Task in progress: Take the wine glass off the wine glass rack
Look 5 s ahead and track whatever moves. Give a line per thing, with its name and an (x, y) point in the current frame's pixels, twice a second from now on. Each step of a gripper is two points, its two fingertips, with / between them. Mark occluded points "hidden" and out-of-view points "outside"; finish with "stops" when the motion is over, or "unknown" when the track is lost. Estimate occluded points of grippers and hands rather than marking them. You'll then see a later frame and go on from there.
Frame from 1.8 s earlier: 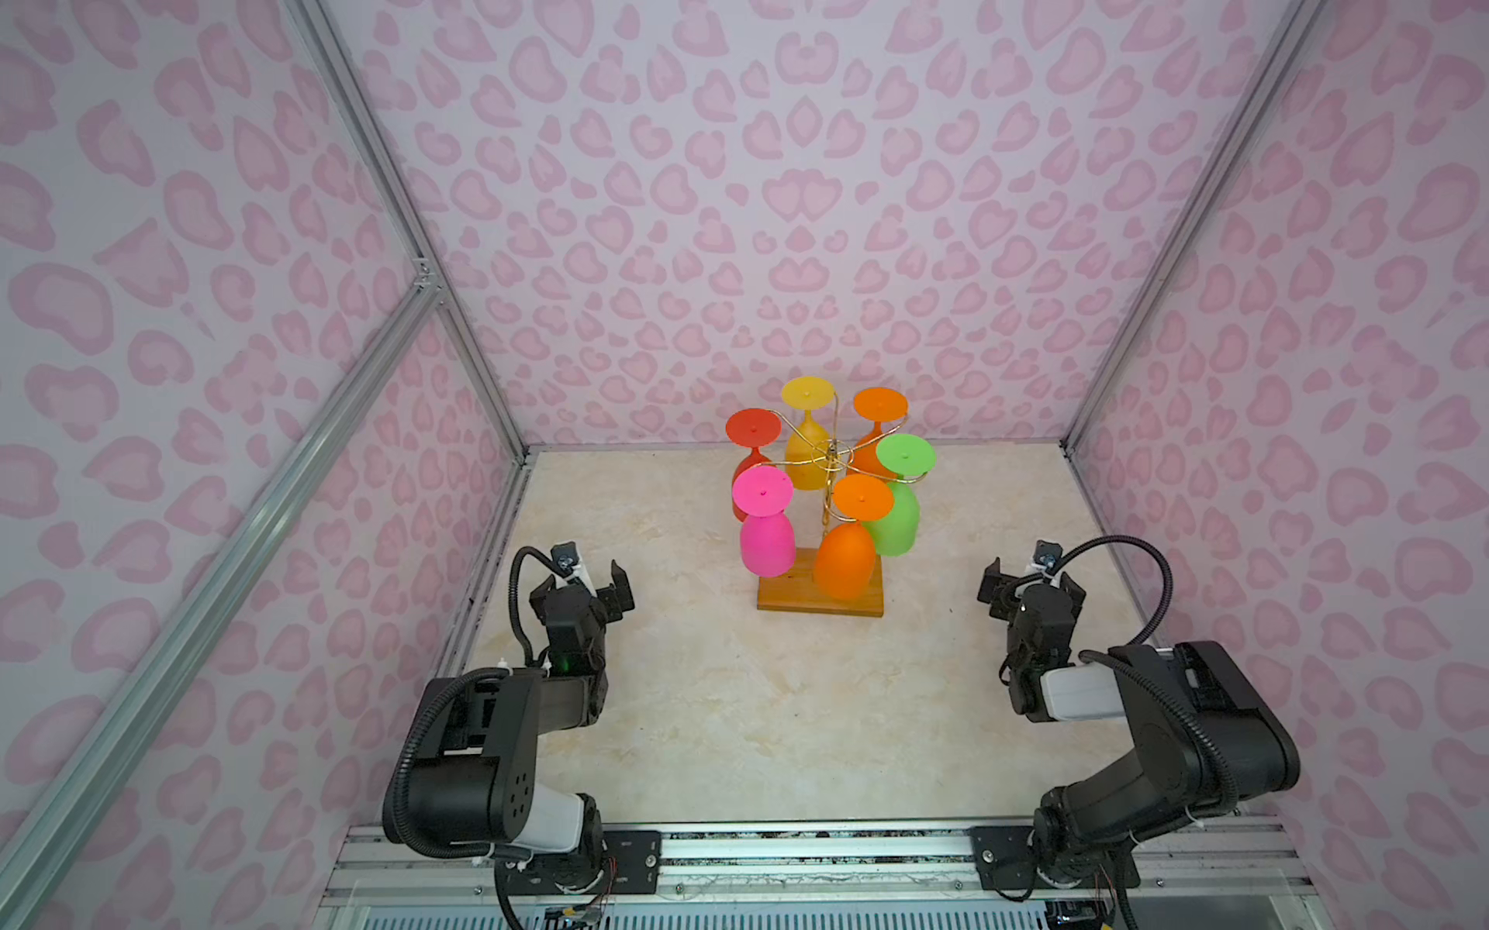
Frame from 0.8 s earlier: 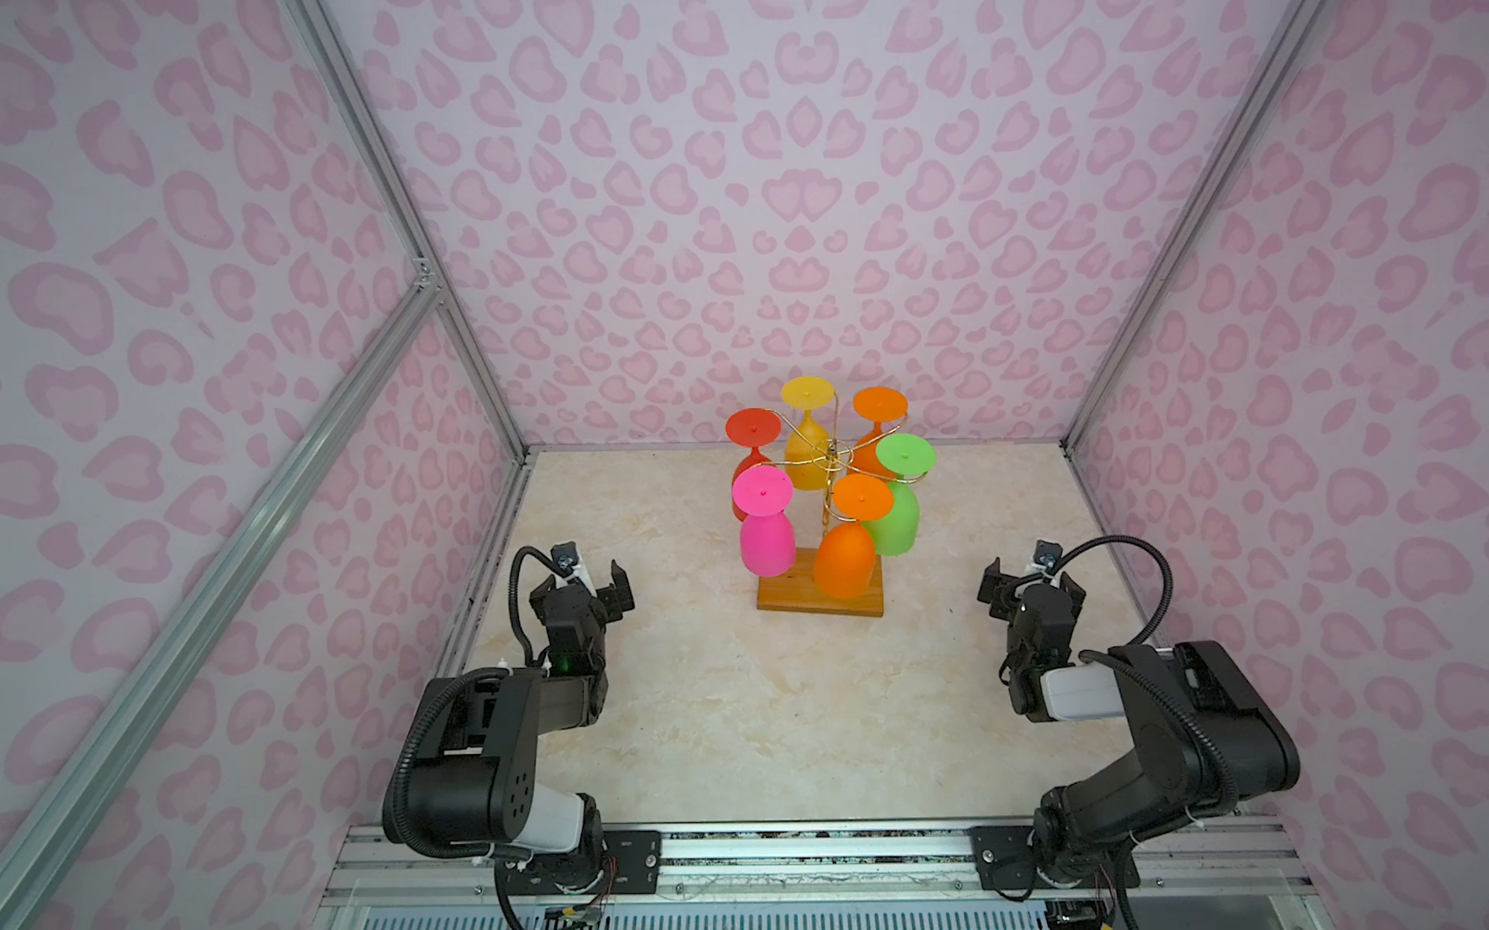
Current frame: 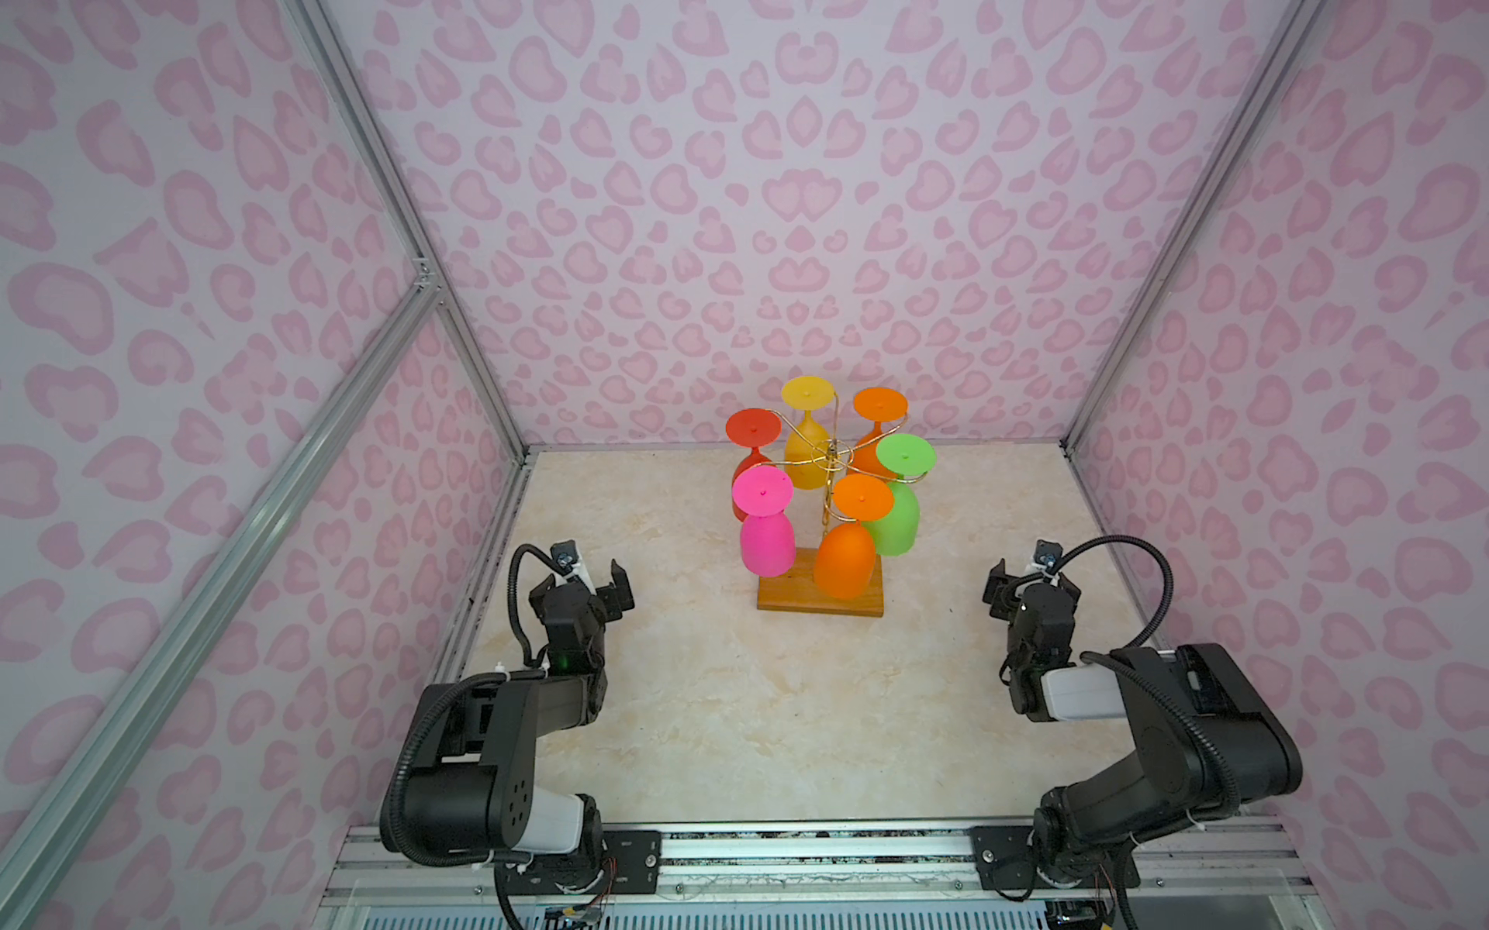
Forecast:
robot's left gripper: (555, 575)/(613, 562) (550, 513)/(611, 497) (592, 486)/(647, 480) (605, 491)/(657, 486) (607, 495)/(659, 489) stops
robot's right gripper: (1004, 562)/(1055, 574) (1011, 463)/(1071, 477) (958, 363)/(992, 378) (914, 361)/(929, 381) (889, 375)/(905, 393) (883, 384)/(898, 399) (888, 382)/(904, 396) (886, 385)/(902, 399) (883, 384)/(900, 398) (876, 387)/(889, 398) (883, 395)/(885, 397)

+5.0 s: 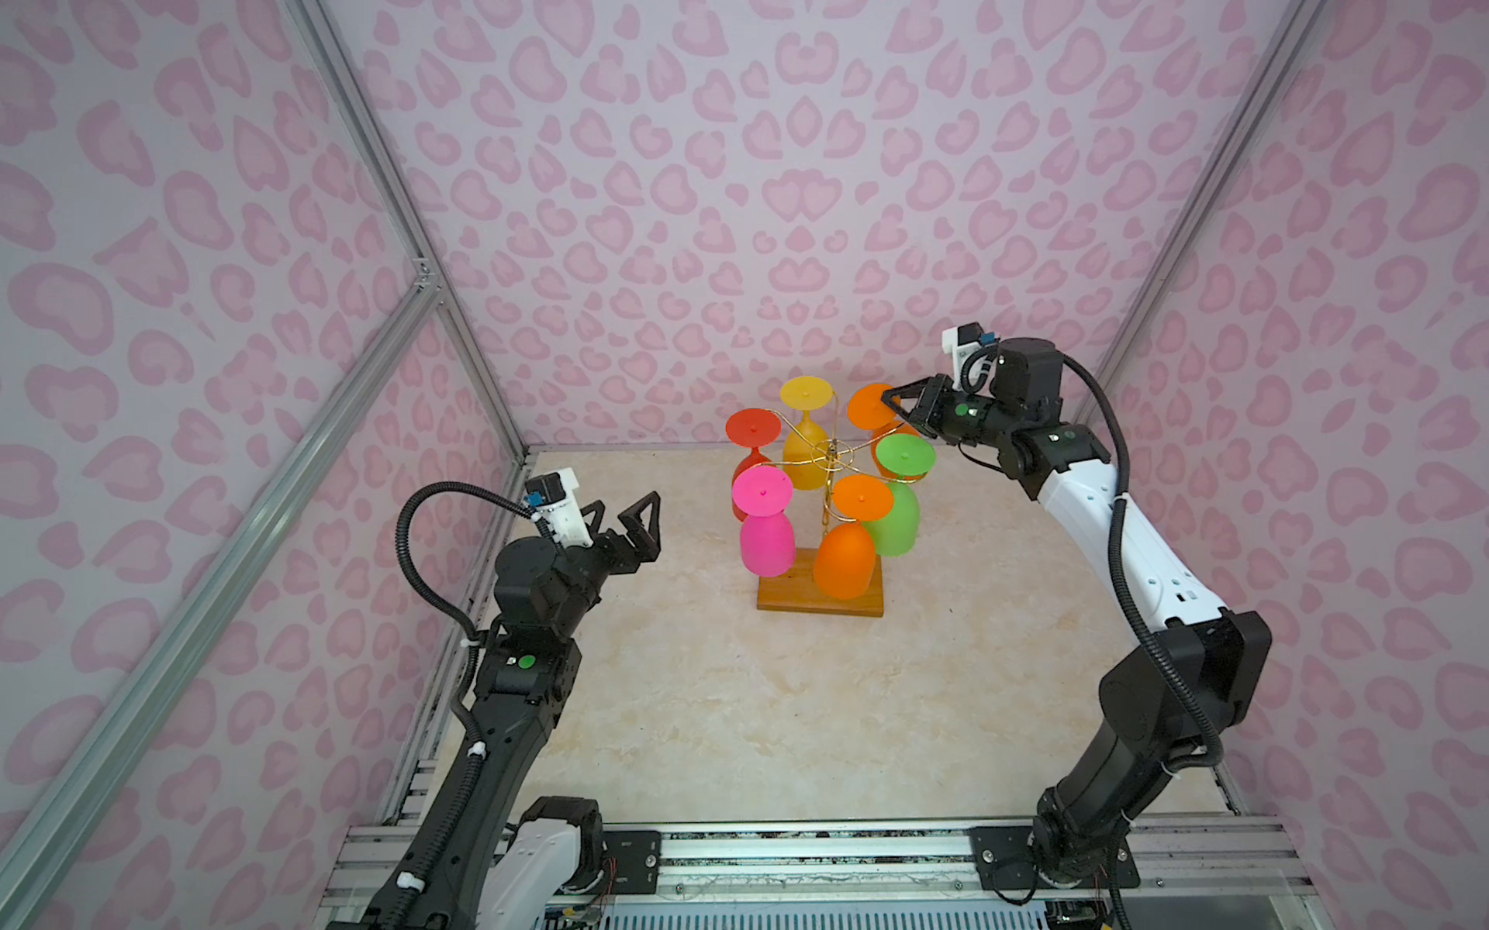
orange wine glass: (889, 439) (891, 430) (897, 429) (893, 434) (874, 431) (872, 406) (923, 372) (890, 357) (822, 356) (784, 377) (783, 378)
robot's left gripper: (602, 503)/(655, 496) (602, 505)/(655, 498) (602, 505)/(655, 498) (602, 505)/(655, 498) (601, 509)/(654, 502) (599, 510)/(652, 503) (603, 485)/(656, 482) (674, 420)/(706, 427) (734, 403)/(744, 412) (748, 396)/(749, 405) (748, 396)/(747, 401)
robot's right gripper: (882, 395)/(885, 397) (891, 389)/(891, 390) (909, 390)/(909, 391) (909, 397)/(909, 398) (883, 393)/(883, 394) (878, 370)/(878, 370) (945, 344)/(945, 344) (954, 311)/(954, 311) (873, 339)/(873, 339) (834, 358)/(834, 358) (863, 336)/(863, 336)

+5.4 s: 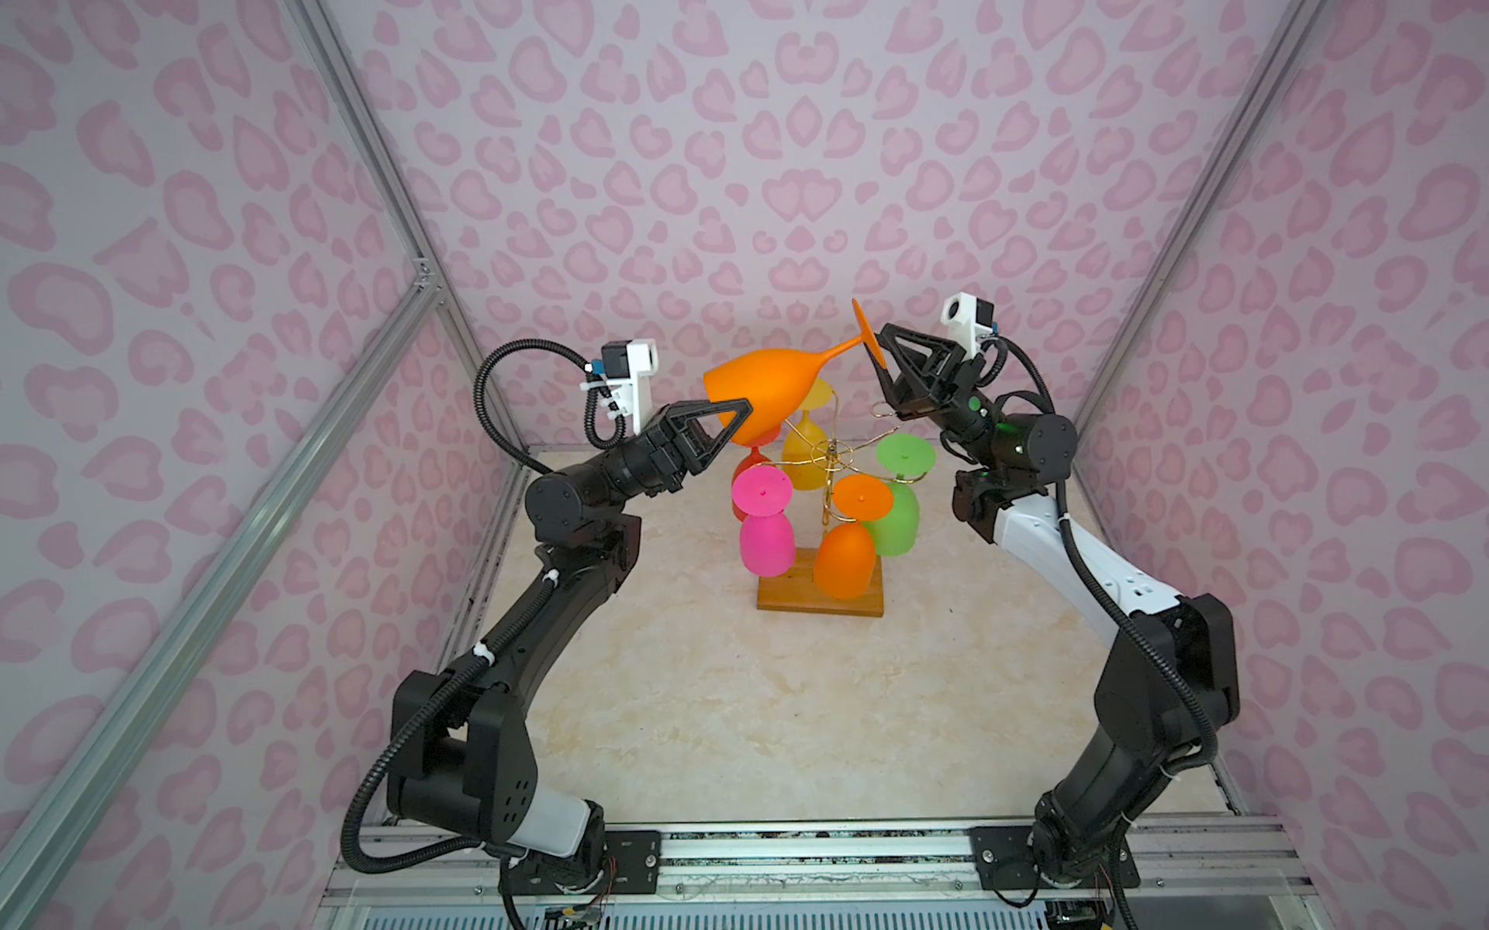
orange wine glass: (786, 379) (826, 435) (853, 551) (839, 648) (816, 661) stops
robot's left gripper: (751, 406)/(751, 407) (788, 463)/(788, 465) (840, 593)/(841, 596) (819, 673)/(820, 676) (813, 686)/(814, 689) (816, 689)/(817, 693) (824, 659)/(835, 687) (770, 558)/(802, 600) (670, 497)/(731, 522) stops
robot's right gripper: (885, 329)/(870, 336) (962, 324)/(952, 333) (998, 396)/(1009, 406) (989, 461)/(1003, 471) (997, 548)/(1015, 558) (1032, 558)/(1052, 572) (1032, 550)/(1052, 564) (982, 456)/(998, 468) (922, 419)/(934, 429) (911, 432)/(921, 442) (917, 439)/(923, 446)

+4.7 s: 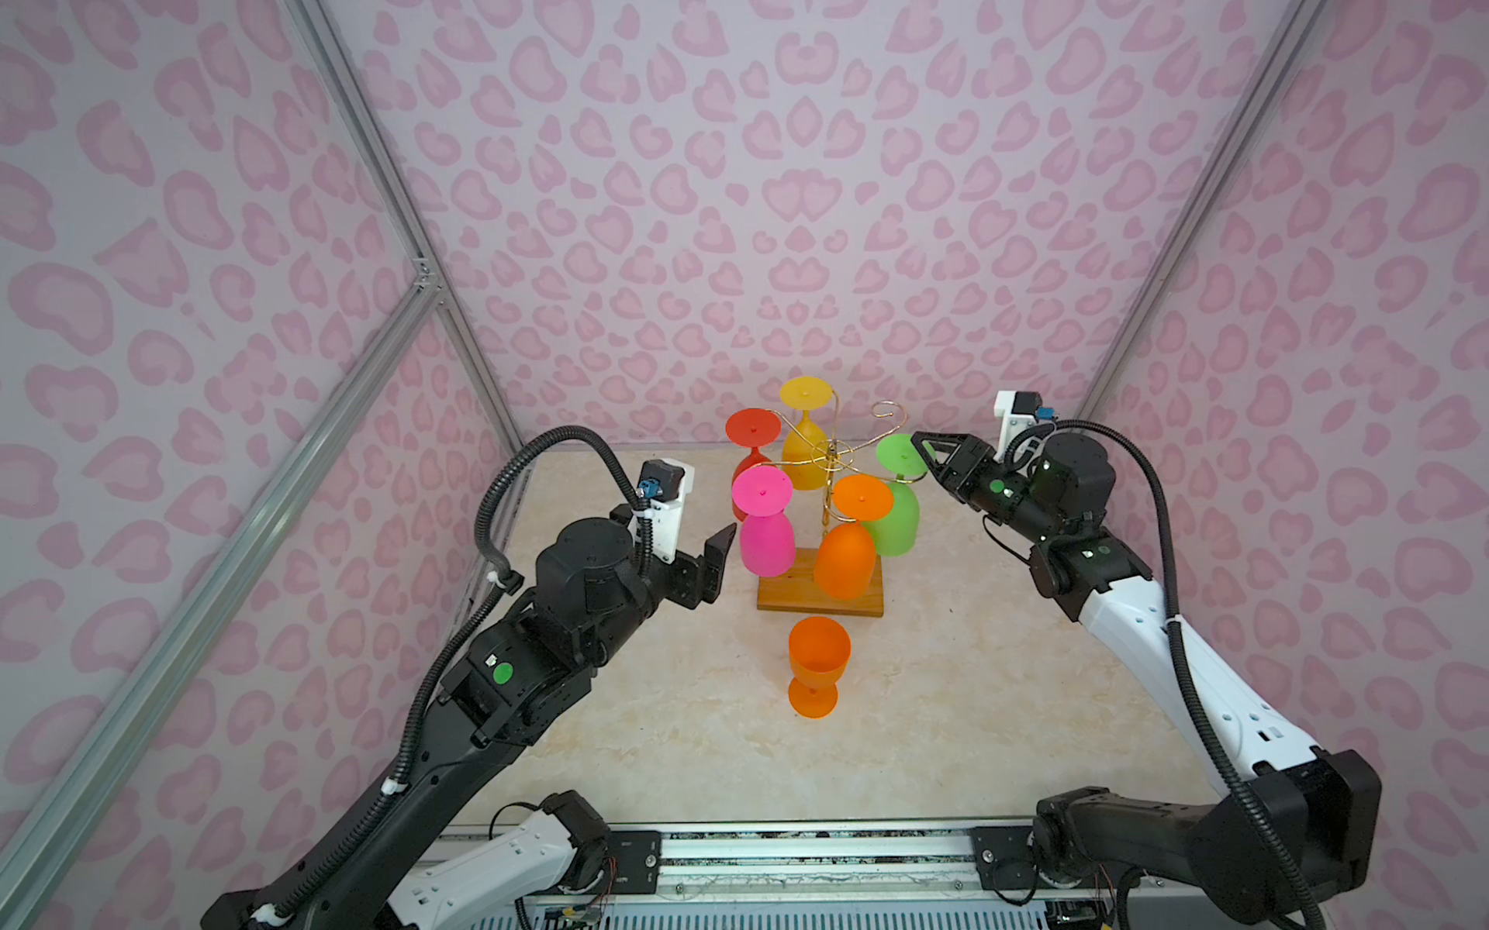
green wine glass: (898, 498) (900, 495) (907, 486) (914, 476) (910, 479) (898, 491) (909, 474) (919, 457) (977, 435) (980, 393) (905, 378)
robot's left gripper: (673, 501)/(733, 525) (675, 503)/(734, 527) (676, 505)/(735, 528) (678, 506)/(736, 530) (682, 507)/(740, 531) (684, 508)/(741, 532) (684, 508)/(747, 536) (683, 511)/(748, 539) (724, 488)/(784, 519) (771, 434)/(805, 460) (793, 410)/(800, 426)
robot's right gripper: (914, 436)/(923, 446) (916, 441)/(921, 446) (919, 439)/(920, 440) (935, 437)/(935, 437) (939, 444)/(939, 444) (921, 449)/(921, 449) (904, 429)/(904, 429) (930, 414)/(930, 414) (1015, 405)/(1015, 405) (1056, 367)/(1056, 367) (958, 360)/(958, 360)

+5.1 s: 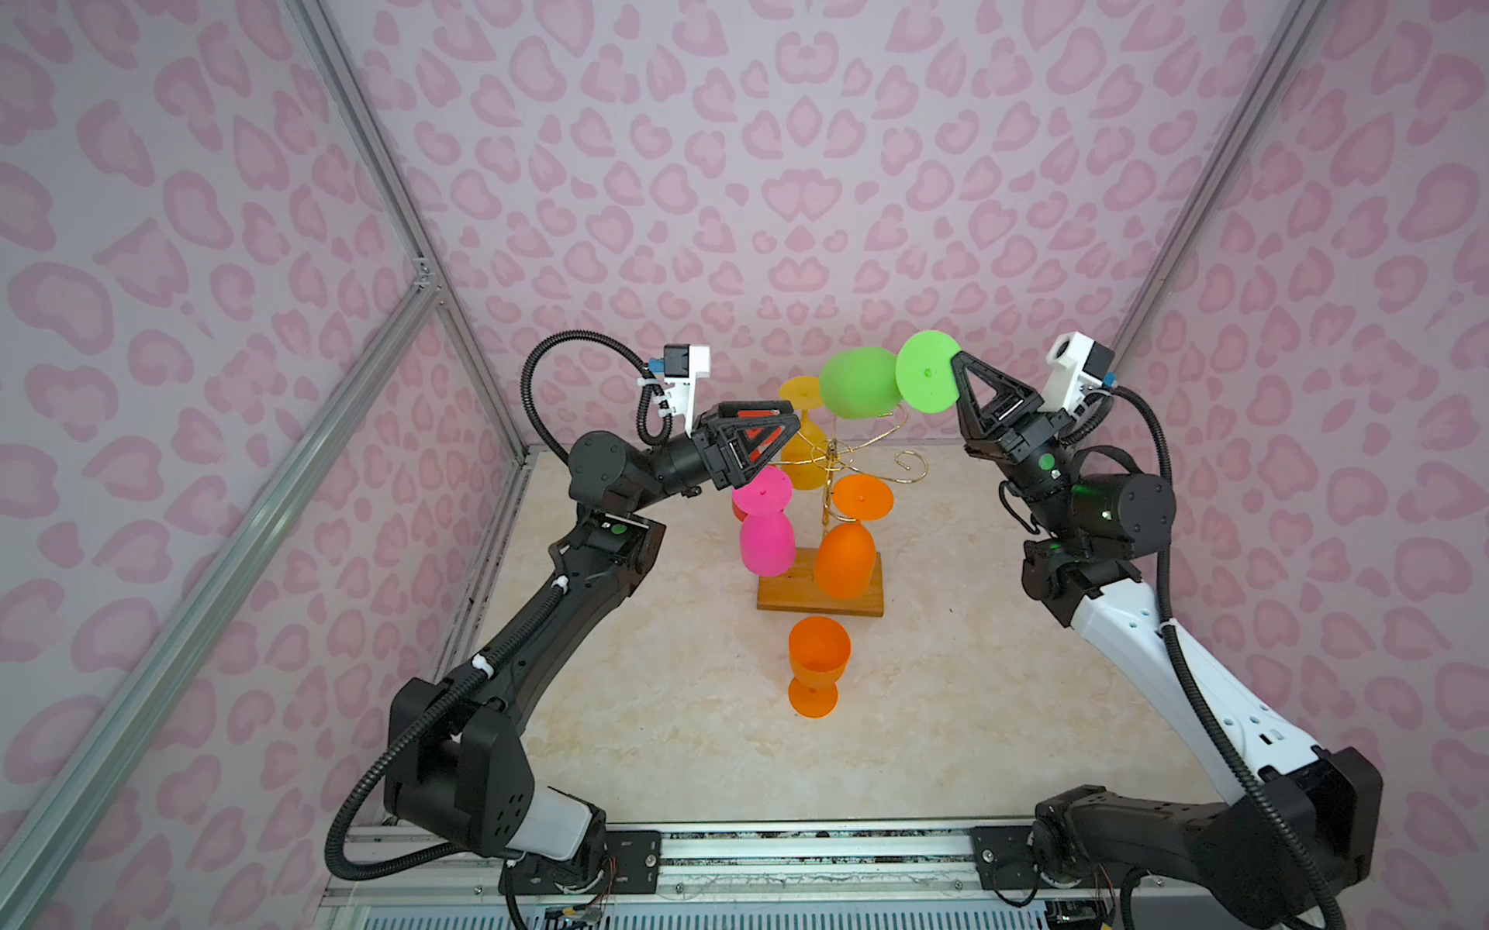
green wine glass: (886, 377) (870, 379) (849, 381) (835, 386) (840, 400) (900, 456) (933, 579) (919, 628) (907, 651) stops
robot's left gripper: (792, 407)/(798, 423) (790, 400)/(795, 412) (799, 396)/(795, 407) (802, 403)/(799, 408) (807, 420)/(806, 421) (863, 481)/(863, 484) (910, 597)/(911, 600) (917, 648)/(918, 651) (911, 669)/(912, 672) (908, 679)/(908, 682) (909, 667)/(914, 684)
robot's right gripper: (956, 357)/(956, 357) (952, 358)/(952, 358) (937, 355)/(936, 355) (934, 349)/(934, 349) (984, 338)/(966, 341) (1054, 364)/(1056, 369) (1085, 425)/(1099, 437) (1099, 448)/(1110, 463) (1100, 463)/(1111, 478) stops

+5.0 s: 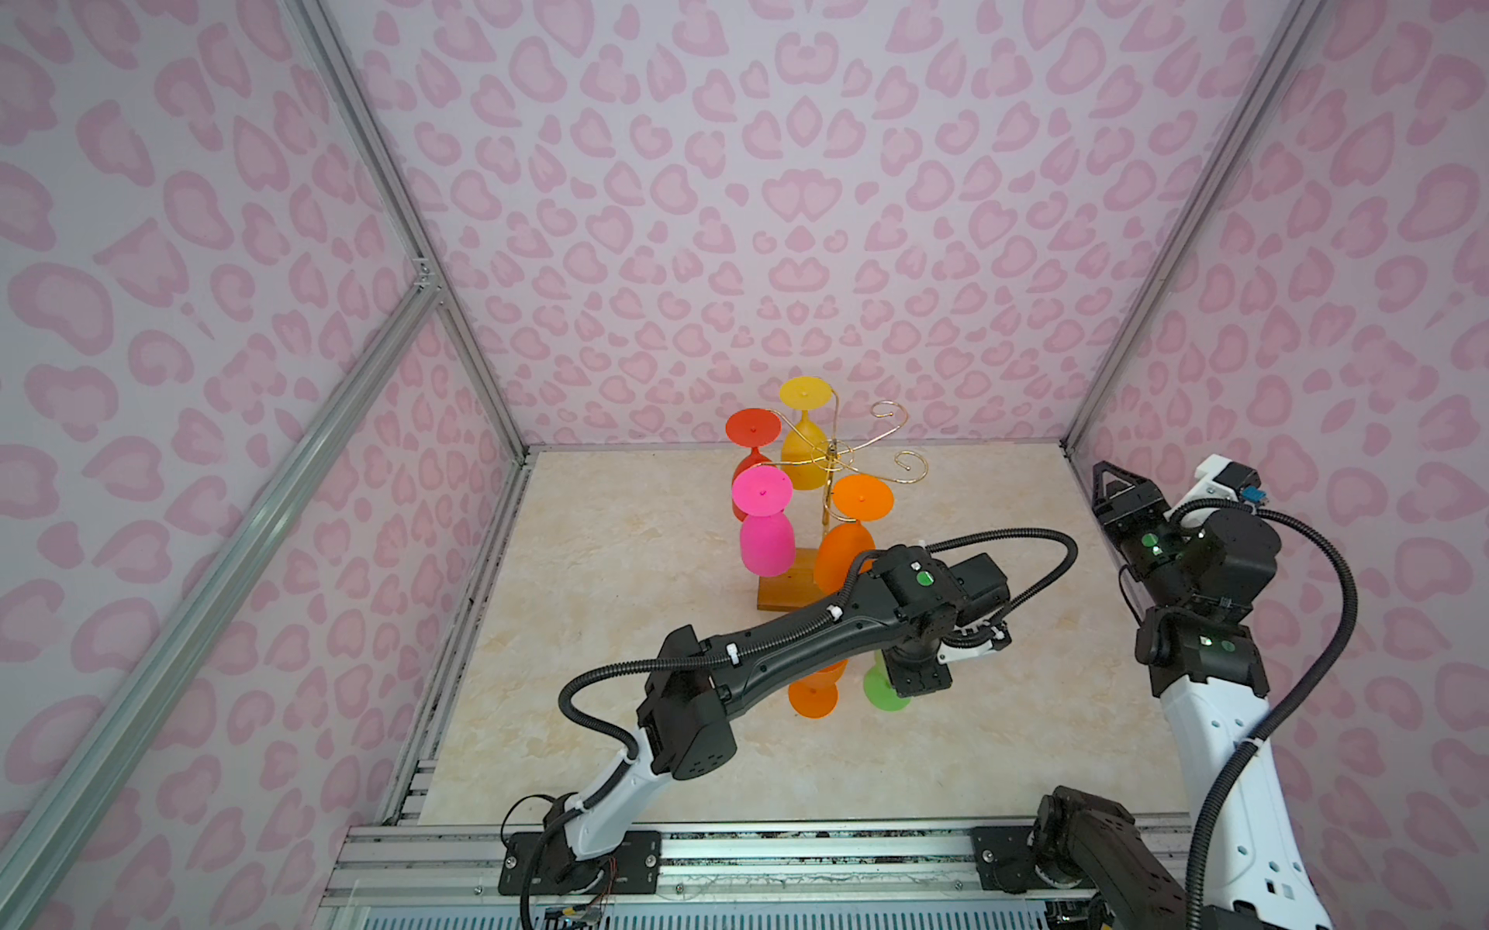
orange wine glass: (852, 539) (852, 539) (852, 539) (852, 538) (852, 536) (850, 530) (859, 524) stops
robot's left gripper: (909, 667)/(914, 684) (929, 621)/(942, 657) (814, 481)/(862, 538) (630, 458)/(704, 484) (628, 485)/(696, 498) (644, 493)/(708, 505) (650, 495)/(713, 507) stops
robot's right gripper: (1099, 464)/(1110, 481) (1084, 461)/(1095, 479) (979, 456)/(991, 468) (895, 474)/(908, 483) (869, 484)/(881, 492) (867, 481)/(872, 484) (872, 478)/(875, 480) (878, 473)/(879, 474) (885, 472)/(886, 472) (893, 467)/(893, 467) (880, 473)/(880, 473)

